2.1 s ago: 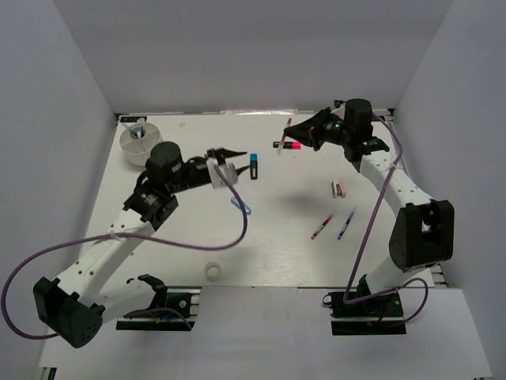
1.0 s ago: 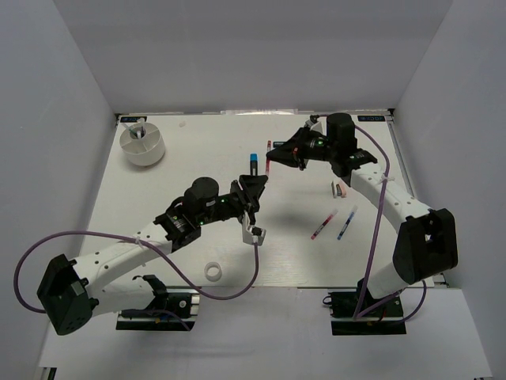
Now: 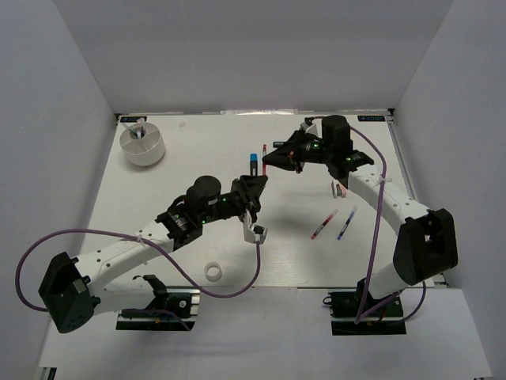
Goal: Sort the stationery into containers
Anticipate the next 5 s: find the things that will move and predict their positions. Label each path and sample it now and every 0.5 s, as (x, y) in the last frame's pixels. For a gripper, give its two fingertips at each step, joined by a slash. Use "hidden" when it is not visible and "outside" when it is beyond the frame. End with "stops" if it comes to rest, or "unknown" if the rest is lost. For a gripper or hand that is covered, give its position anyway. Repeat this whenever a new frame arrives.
red pen: (264, 163) (264, 165) hidden (134, 111) (134, 115) (134, 120) (137, 123) (140, 127) hidden hidden hidden
robot's left gripper: (268, 178)/(267, 183) (268, 179)/(268, 182) (253, 120)/(256, 123) (139, 106)/(142, 105) (124, 96)/(128, 95) (120, 102)/(123, 101) (128, 123)/(132, 123) (124, 107)/(137, 105) (172, 115)/(184, 122) (195, 137)/(204, 145) (200, 137)/(209, 145)
robot's right gripper: (263, 160)/(263, 160) (260, 154)/(266, 170) (311, 122)/(320, 135) (327, 129)/(342, 135) (324, 136)/(338, 142) (323, 139)/(335, 146) (322, 146)/(335, 151) (326, 159)/(336, 160) (329, 207)/(331, 199) (317, 234)/(313, 223) (323, 232)/(318, 223)

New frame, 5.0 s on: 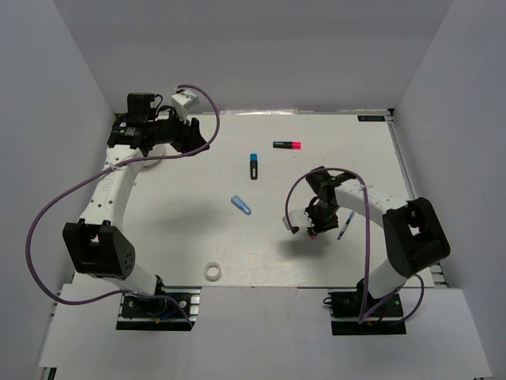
pink-red pen: (323, 226) (323, 226) (288, 184) (270, 175) (271, 169) (276, 174) (279, 173) (285, 173) (283, 174) (277, 177) (275, 180)
robot's left gripper: (200, 137)/(209, 146) (200, 137)/(210, 146) (196, 124)/(207, 131) (218, 141)/(225, 156) (258, 193)/(257, 202) (272, 195)/(271, 204) (276, 195)/(273, 205) (277, 198)/(271, 208) (282, 194)/(276, 202) (281, 197)/(275, 204) (280, 198)/(278, 201)
robot's right gripper: (323, 231)/(318, 222) (324, 228)/(321, 224) (287, 185)/(287, 185) (263, 163)/(263, 163) (269, 165)/(269, 165) (274, 170)/(274, 170) (279, 169)/(279, 169) (285, 170)/(285, 170) (283, 172)/(283, 172) (277, 175)/(277, 175) (273, 180)/(273, 180)

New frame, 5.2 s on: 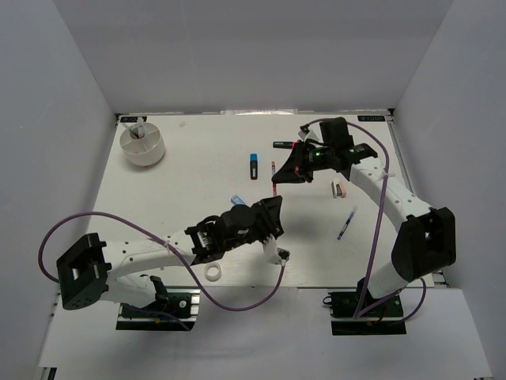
pink-red pen: (274, 181) (278, 174) (227, 137) (159, 99) (136, 105) (130, 117) (134, 128) (136, 129) (137, 129) hidden hidden
robot's left gripper: (281, 198)/(279, 200) (277, 197)/(275, 199) (251, 94)/(254, 97) (147, 97)/(150, 97) (121, 92)/(124, 91) (124, 106)/(127, 105) (127, 121)/(130, 120) (129, 111)/(142, 110) (174, 113)/(188, 121) stops
robot's right gripper: (272, 180)/(273, 180) (282, 154)/(294, 166) (336, 121)/(345, 127) (341, 132)/(353, 138) (339, 138)/(349, 144) (338, 140)/(349, 146) (338, 146)/(350, 148) (347, 167)/(355, 163) (346, 213)/(354, 209) (346, 228)/(353, 231) (343, 225)/(350, 229)

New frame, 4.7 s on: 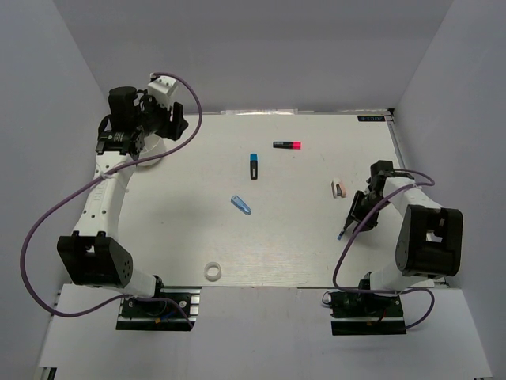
blue pen: (346, 224) (346, 224) (347, 205) (319, 180) (273, 176) (265, 181) (266, 182) (267, 183) (265, 183) (263, 181) (262, 180)
robot's left gripper: (172, 115)/(187, 123) (172, 117)/(188, 125) (176, 119)/(191, 128) (210, 125)/(219, 130) (242, 161)/(246, 166) (247, 165)/(250, 171) (244, 170)/(248, 176) (245, 168)/(249, 175) (250, 169)/(253, 174) (252, 171)/(253, 172) (222, 156)/(223, 156)
robot's right gripper: (345, 228)/(353, 232) (343, 225)/(349, 228) (347, 223)/(347, 223) (320, 180)/(320, 180) (273, 180)/(273, 180) (267, 186)/(267, 186) (271, 190)/(271, 190) (269, 187)/(269, 187) (267, 188)/(267, 188) (266, 190)/(268, 185) (276, 167)/(292, 150)

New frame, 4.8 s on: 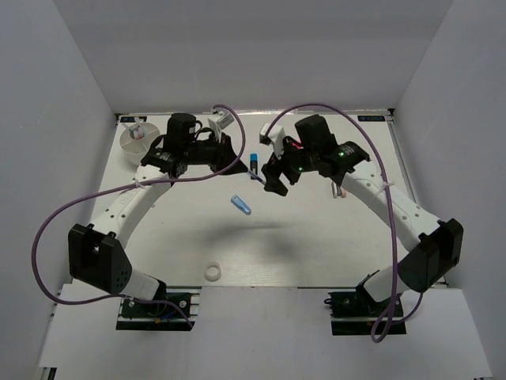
blue pen: (262, 180) hidden hidden hidden hidden (133, 127) (134, 129) (135, 130) hidden hidden hidden
robot's left gripper: (246, 167)/(247, 168) (161, 113)/(163, 113) (120, 94)/(122, 94) (119, 108)/(121, 108) (127, 116)/(129, 116) (128, 124)/(138, 123) (133, 106)/(145, 106) (167, 127)/(178, 132) (159, 134)/(172, 135) (159, 135)/(172, 135) (162, 137)/(175, 136)
robot's right gripper: (265, 187)/(276, 166) (288, 162)/(304, 149) (288, 164)/(303, 154) (288, 164)/(303, 154) (289, 165)/(303, 154) (288, 166)/(303, 156) (294, 160)/(304, 155) (289, 153)/(297, 148) (248, 172)/(261, 167) (254, 171)/(262, 168) (257, 169)/(257, 169)

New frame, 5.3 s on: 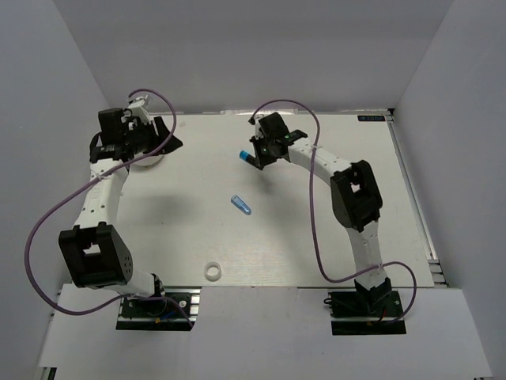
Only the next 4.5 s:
black highlighter with blue cap: (251, 160) (253, 160) (252, 161) (252, 161) (253, 167) (251, 169) (237, 168) (230, 172) (226, 177) (223, 182)
robot's left gripper: (171, 144)/(182, 143) (185, 155)/(193, 154) (185, 155)/(194, 154) (186, 156)/(194, 155) (186, 157)/(195, 156) (196, 166)/(203, 162) (211, 170)/(216, 165) (212, 170)/(217, 165) (215, 171)/(217, 167) (215, 175)/(216, 174)
robot's right gripper: (257, 164)/(257, 164) (251, 165)/(260, 159) (248, 168)/(257, 158) (255, 165)/(262, 156) (256, 165)/(258, 162) (257, 176)/(260, 172) (241, 173)/(244, 169) (238, 179)/(240, 174) (233, 182)/(235, 177) (232, 187)/(234, 182)

